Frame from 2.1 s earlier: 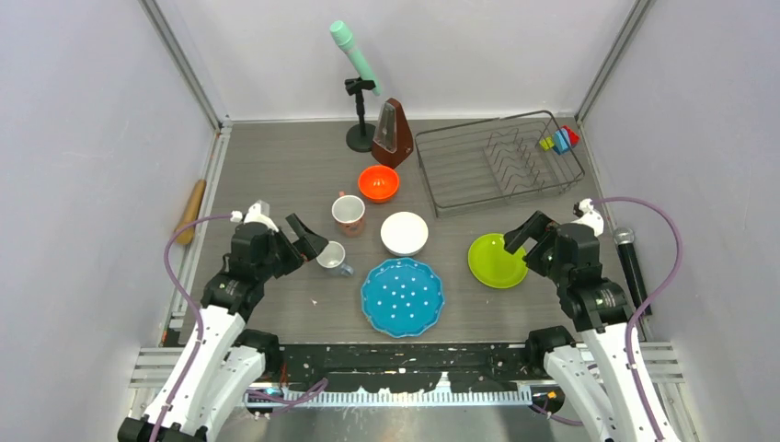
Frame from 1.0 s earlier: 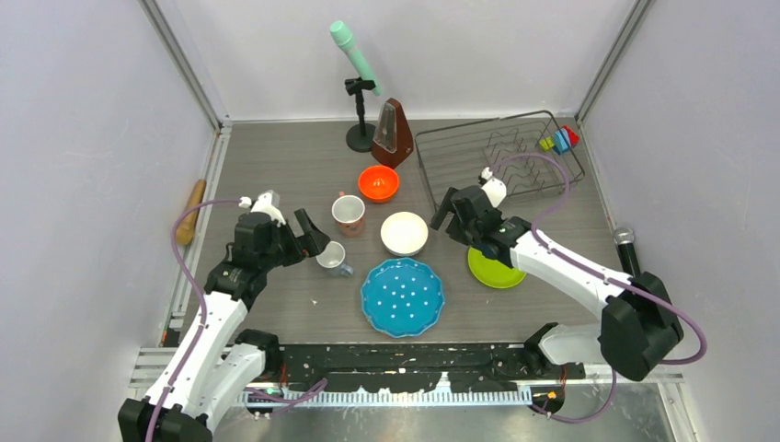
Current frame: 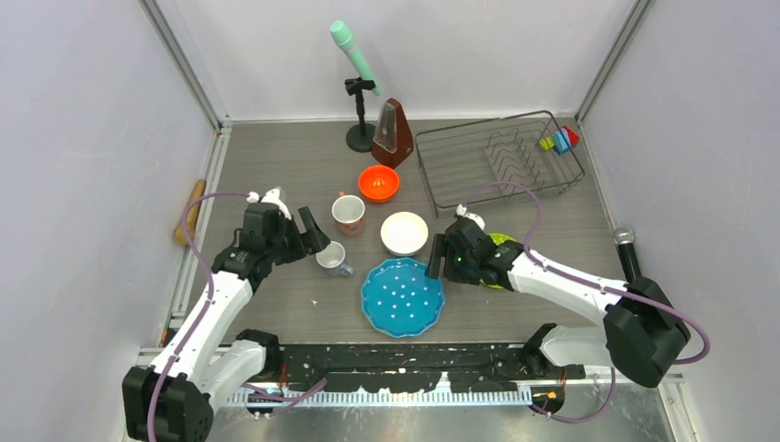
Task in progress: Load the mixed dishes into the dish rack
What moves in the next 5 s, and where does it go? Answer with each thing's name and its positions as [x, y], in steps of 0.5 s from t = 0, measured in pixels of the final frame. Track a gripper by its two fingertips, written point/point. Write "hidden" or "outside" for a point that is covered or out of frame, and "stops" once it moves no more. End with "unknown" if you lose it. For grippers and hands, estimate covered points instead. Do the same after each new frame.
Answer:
blue polka-dot plate: [402, 297] [403, 287] [403, 276] [403, 264] [397, 257] [398, 247] [403, 201] [395, 174] [394, 170] [399, 170] [412, 173]
robot's left gripper: [301, 249]/[328, 239] [307, 243]/[331, 235] [330, 239]/[353, 237] [352, 228]/[372, 230] [366, 232]/[375, 233] [370, 229]/[374, 230] [373, 175]/[378, 177] [366, 153]/[372, 156] [366, 149]/[371, 152] [370, 149]/[375, 152] [383, 150]/[387, 154]
robot's right gripper: [427, 273]/[453, 277] [431, 285]/[433, 286] [443, 276]/[445, 276] [438, 246]/[440, 245] [425, 234]/[427, 233] [425, 203]/[460, 200] [507, 169]/[538, 192] [504, 172]/[522, 198] [501, 195]/[504, 201] [483, 188]/[495, 216] [502, 162]/[524, 194]

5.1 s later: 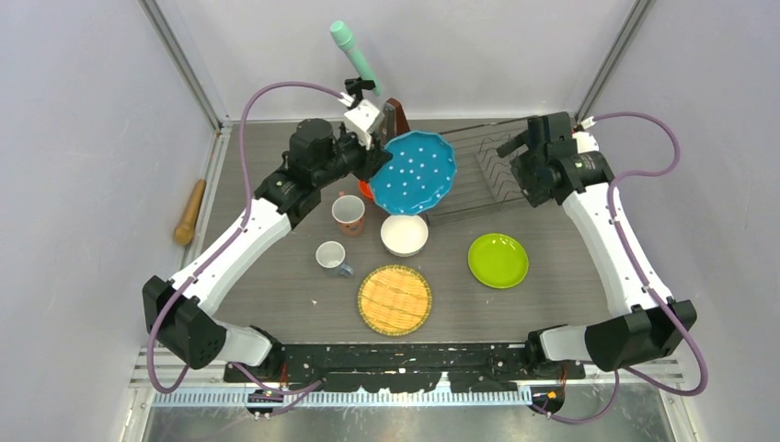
blue polka-dot plate: [413, 173] [443, 177] [461, 173] [463, 165] [474, 152] [488, 132] [491, 123] [494, 118] [496, 123] [499, 134] [501, 138]
robot's left gripper: [388, 149]/[392, 153] [433, 157]/[435, 163] [446, 154]/[448, 160] [451, 151]/[453, 157] [446, 127]/[465, 161] [401, 145]/[430, 171] [376, 171]/[406, 193] [378, 177]/[407, 199] [379, 180]/[408, 202] stops
robot's right gripper: [502, 156]/[523, 189] [487, 116]/[493, 160] [471, 138]/[474, 179] [466, 151]/[466, 153] [488, 149]/[488, 155] [511, 107]/[510, 113] [506, 107]/[505, 113] [515, 100]/[514, 106] [517, 113]/[516, 119] [517, 119]/[517, 124] [522, 128]/[522, 134]

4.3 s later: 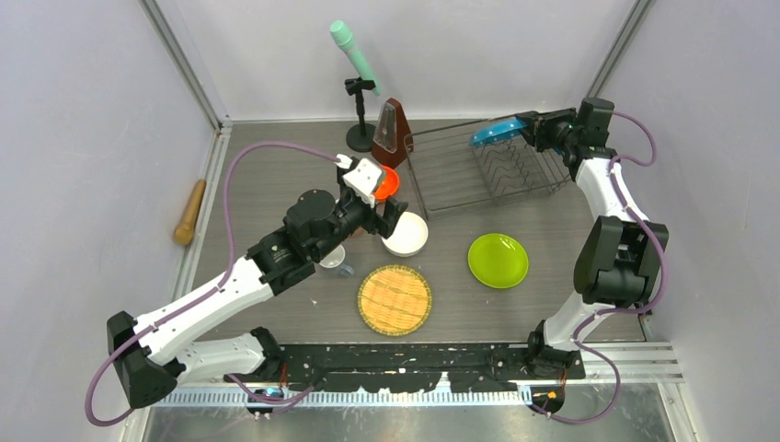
blue polka-dot plate: [498, 132] [501, 137] [502, 142] [505, 146] stops
robot's left gripper: [379, 181]/[408, 203] [381, 182]/[409, 204] [386, 185]/[413, 207] [387, 186]/[414, 208] [386, 186]/[414, 208] [386, 187]/[414, 208] [386, 187]/[413, 209] [372, 201]/[404, 223] [339, 257]/[373, 268] [342, 302]/[369, 298] [355, 309]/[374, 300]
robot's right gripper: [517, 118]/[517, 123] [519, 121]/[519, 127] [526, 128]/[526, 134] [514, 127]/[514, 133] [513, 119]/[513, 138] [521, 85]/[518, 121] [521, 83]/[519, 119] [533, 80]/[539, 116] [513, 157]/[523, 186] [488, 199]/[503, 223] [465, 219]/[483, 237]

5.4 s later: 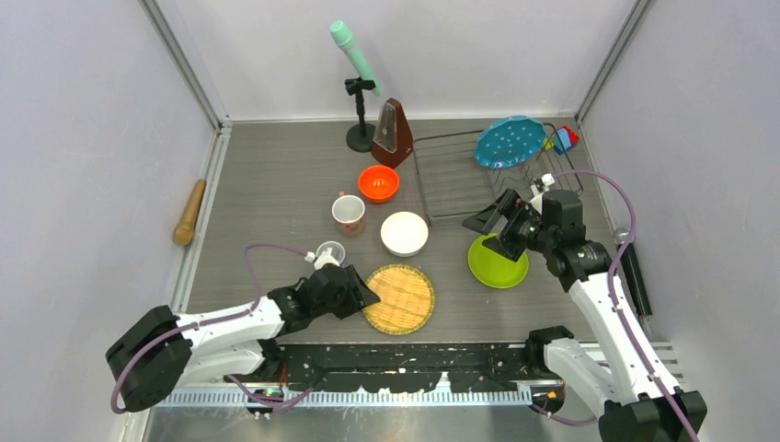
yellow woven plate: [397, 299] [403, 293] [420, 274] [429, 253] [453, 224] [483, 193] [513, 162] [513, 149] [510, 147] [509, 155] [508, 160]
robot's left gripper: [365, 304]/[378, 297] [374, 292]/[376, 292] [397, 259]/[398, 260] [410, 241]/[411, 242] [415, 234]/[421, 243] [393, 210]/[421, 240] [386, 218]/[415, 246] [383, 221]/[411, 249] [382, 222]/[411, 249] stops
robot's right gripper: [464, 223]/[483, 241] [469, 219]/[489, 241] [472, 219]/[487, 252] [454, 210]/[463, 241] [451, 219]/[451, 220] [486, 166]/[487, 168] [537, 149]/[537, 150] [536, 131]/[536, 133] [528, 133]/[529, 135] [525, 126]/[527, 151] [527, 114]/[530, 142]

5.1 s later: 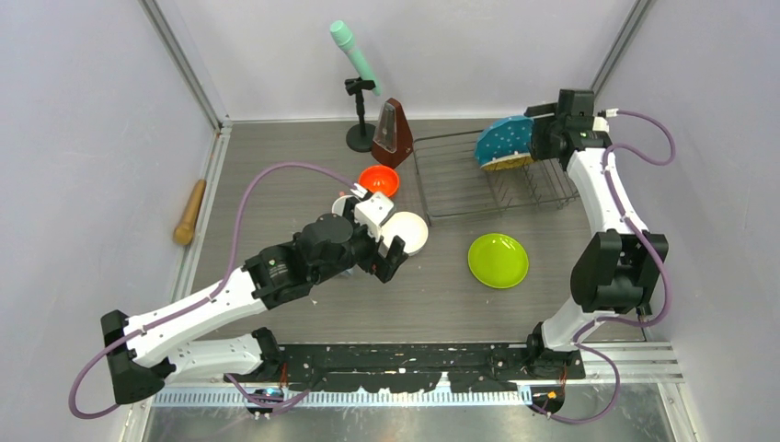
lime green plate: [497, 260] [497, 260] [497, 260] [497, 260] [497, 260] [497, 260] [497, 260] [497, 260] [495, 251] [486, 240] [469, 239]
robot's left gripper: [379, 227]/[408, 254] [378, 234]/[406, 260] [380, 238]/[408, 263] [395, 261]/[422, 280] [417, 277]/[443, 287] [436, 287]/[461, 289] [442, 288]/[466, 287] [432, 281]/[459, 281] [426, 280]/[454, 280] [421, 266]/[448, 261] [426, 260]/[448, 251]
robot's right gripper: [528, 115]/[530, 143] [534, 161]/[535, 161] [523, 168]/[523, 170] [518, 133]/[520, 150] [522, 127]/[525, 153] [528, 178]/[538, 204] [523, 250]/[536, 273] [516, 262]/[529, 283] [513, 268]/[513, 269] [512, 262]/[512, 262] [494, 255]/[494, 256]

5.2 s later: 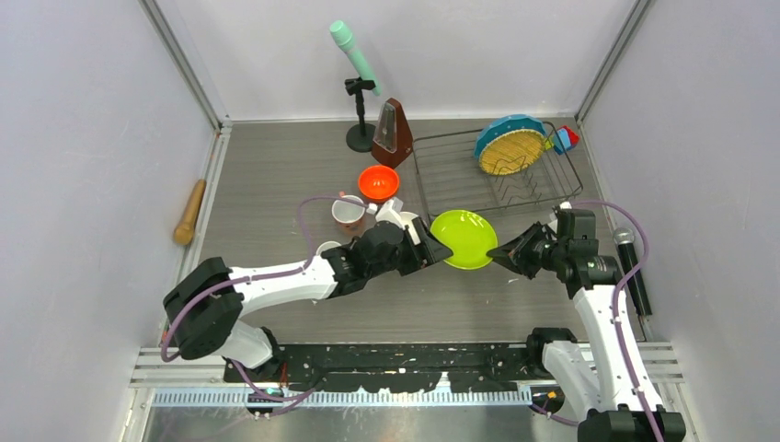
lime green plate: [463, 239] [454, 239] [447, 232] [452, 222] [476, 188] [496, 169] [513, 155] [513, 160] stops
robot's left gripper: [430, 259]/[451, 251] [436, 242]/[438, 242] [430, 231]/[432, 233] [432, 221]/[434, 224] [415, 212]/[442, 239] [389, 223]/[420, 243] [377, 228]/[409, 243] [373, 229]/[406, 242] [360, 236]/[394, 247] [329, 244]/[362, 246] [310, 259]/[336, 256]
robot's right gripper: [489, 255]/[490, 255] [481, 240]/[495, 259] [474, 204]/[478, 241] [467, 208]/[467, 210] [496, 171]/[496, 172] [536, 137]/[536, 137] [529, 139]/[529, 140] [527, 146]/[527, 151] [523, 133]/[525, 161] [508, 141]/[520, 165] [458, 206]/[479, 219]

